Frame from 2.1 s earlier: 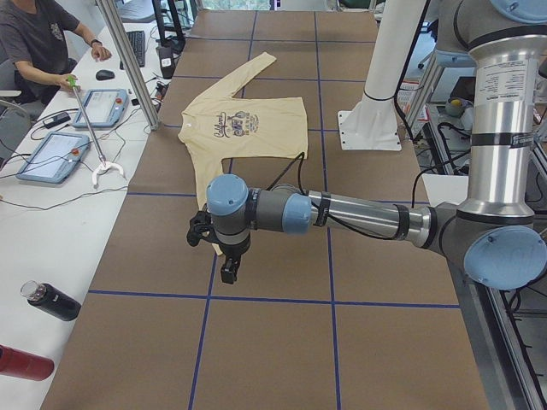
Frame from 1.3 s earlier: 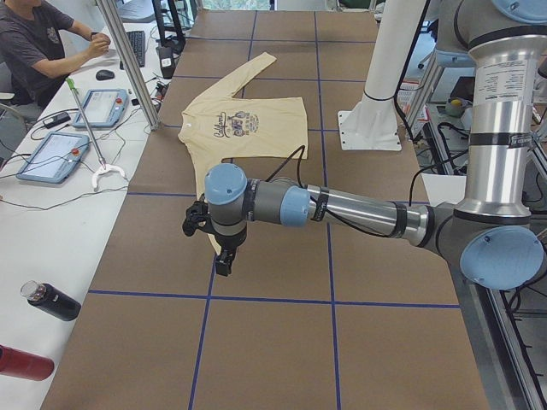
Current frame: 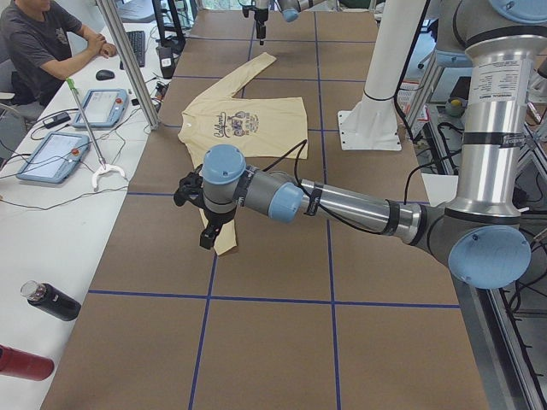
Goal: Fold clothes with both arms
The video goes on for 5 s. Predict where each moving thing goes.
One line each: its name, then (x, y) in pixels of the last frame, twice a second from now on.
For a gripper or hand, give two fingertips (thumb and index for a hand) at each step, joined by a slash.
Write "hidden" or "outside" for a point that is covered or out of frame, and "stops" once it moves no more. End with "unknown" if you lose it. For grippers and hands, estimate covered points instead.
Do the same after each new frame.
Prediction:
hand on the left: (101, 38)/(107, 41) (101, 38)/(107, 41) (101, 38)/(107, 41) (108, 42)/(114, 46) (112, 44)/(118, 50) stops
robot's left gripper: (210, 244)/(225, 218) (210, 245)/(224, 219) (211, 245)/(225, 219) (209, 250)/(223, 224) (204, 253)/(219, 227) stops
robot's right gripper: (262, 45)/(259, 39) (263, 58)/(261, 50) (266, 59)/(264, 52) (267, 59)/(265, 52) (268, 59)/(267, 51) (269, 59)/(268, 53) (268, 59)/(267, 56) (267, 57)/(267, 57) (259, 57)/(259, 57) (238, 60)/(238, 60) (219, 58)/(219, 58)

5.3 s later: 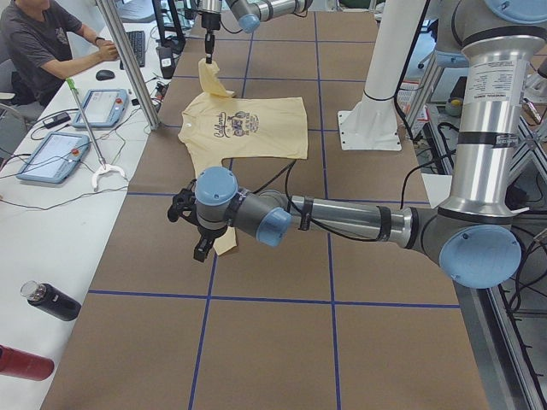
robot's left gripper: (204, 255)/(218, 229) (205, 257)/(219, 231) (205, 260)/(219, 234) (204, 260)/(217, 234) (203, 259)/(217, 232) (200, 252)/(212, 225) (203, 241)/(210, 215) (213, 246)/(217, 223) (225, 256)/(228, 234) (226, 255)/(228, 240) (226, 248)/(227, 242)
robot's right gripper: (209, 65)/(209, 65) (210, 95)/(210, 95) (218, 110)/(218, 110) (212, 118)/(212, 118) (204, 124)/(205, 120) (201, 119)/(204, 112) (205, 94)/(210, 90) (228, 63)/(230, 58) (235, 57)/(237, 50) stops

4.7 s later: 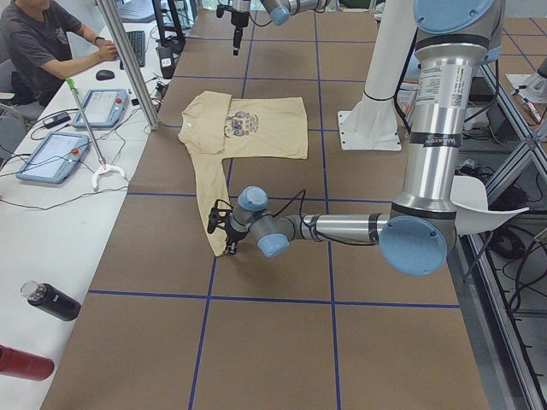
yellow long-sleeved shirt: (237, 136) (237, 136) (237, 135) (237, 133) (237, 132) (237, 127) (238, 125) (239, 124) stops
robot's left gripper: (226, 252)/(228, 242) (227, 242)/(227, 241) (222, 218)/(223, 217) (197, 166)/(197, 165) (195, 113)/(195, 112) (197, 81)/(197, 80) (197, 62)/(197, 61) (207, 65)/(207, 64) (212, 76)/(212, 76) (228, 87)/(228, 86) (230, 93)/(230, 92)
robot's right gripper: (236, 56)/(238, 50) (236, 56)/(238, 50) (235, 47)/(238, 40) (243, 38)/(246, 30) (248, 38)/(251, 30) stops

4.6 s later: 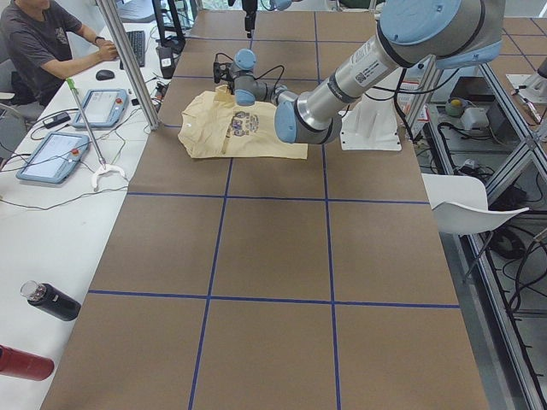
robot's left gripper: (229, 88)/(229, 87) (230, 94)/(230, 93) (228, 99)/(228, 98) (228, 97)/(228, 87) (229, 94)/(229, 81) (224, 96)/(224, 82) (227, 119)/(227, 103) (249, 143)/(252, 122) (268, 148)/(270, 128) (275, 142)/(276, 122) (276, 135)/(277, 114)
robot's right gripper: (250, 38)/(253, 30) (249, 39)/(252, 31) (249, 40)/(252, 32) (249, 40)/(252, 32) (249, 40)/(252, 32) (247, 39)/(251, 32) (253, 43)/(257, 38) (271, 62)/(275, 59) (285, 80)/(288, 76) (290, 91)/(293, 86) (291, 100)/(294, 93)

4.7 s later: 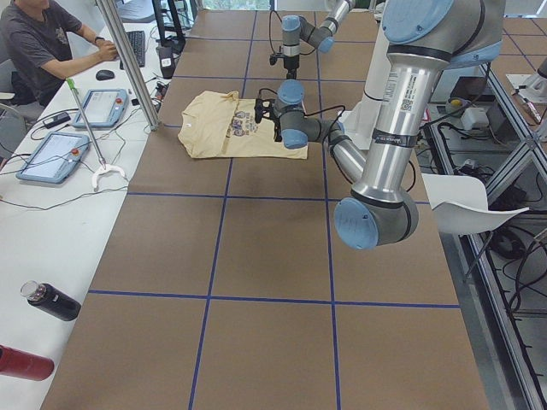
robot's left gripper: (275, 138)/(276, 118) (275, 133)/(276, 113) (275, 133)/(276, 112) (275, 133)/(276, 113) (275, 134)/(276, 113) (275, 133)/(276, 113) (275, 133)/(276, 112) (276, 134)/(276, 113) (290, 140)/(289, 121) (303, 154)/(300, 138) (302, 157)/(299, 143)
robot's right gripper: (291, 95)/(293, 89) (292, 102)/(294, 95) (294, 104)/(296, 97) (295, 103)/(297, 100) (296, 102)/(297, 100) (296, 102)/(297, 99) stops

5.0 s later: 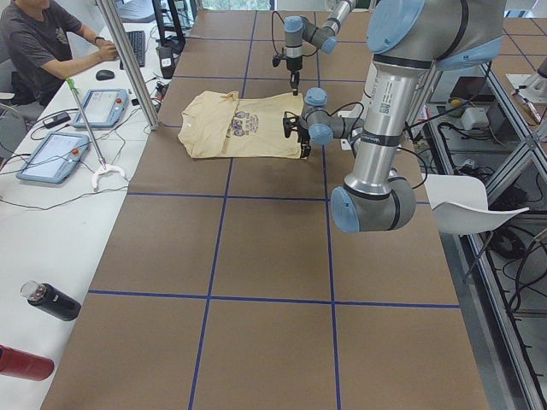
yellow long-sleeved shirt: (242, 126) (242, 126) (242, 126) (242, 126) (242, 125) (245, 124) (249, 122) (268, 117) (264, 116) (257, 116) (250, 115)
robot's left gripper: (302, 157)/(299, 143) (301, 159)/(298, 145) (302, 161)/(299, 148) (302, 159)/(300, 149) (301, 154)/(300, 152) (301, 146)/(301, 146) (307, 144)/(307, 144) (328, 137)/(328, 137) (326, 126)/(326, 125) (293, 117)/(293, 117) (265, 112)/(265, 112)
robot's right gripper: (296, 96)/(296, 96) (294, 95)/(294, 95) (294, 95)/(294, 95) (294, 95)/(294, 95) (294, 95)/(294, 94) (295, 93)/(295, 93) (302, 86)/(302, 86) (321, 80)/(321, 80) (312, 77)/(312, 77) (284, 68)/(284, 68) (266, 61)/(266, 61)

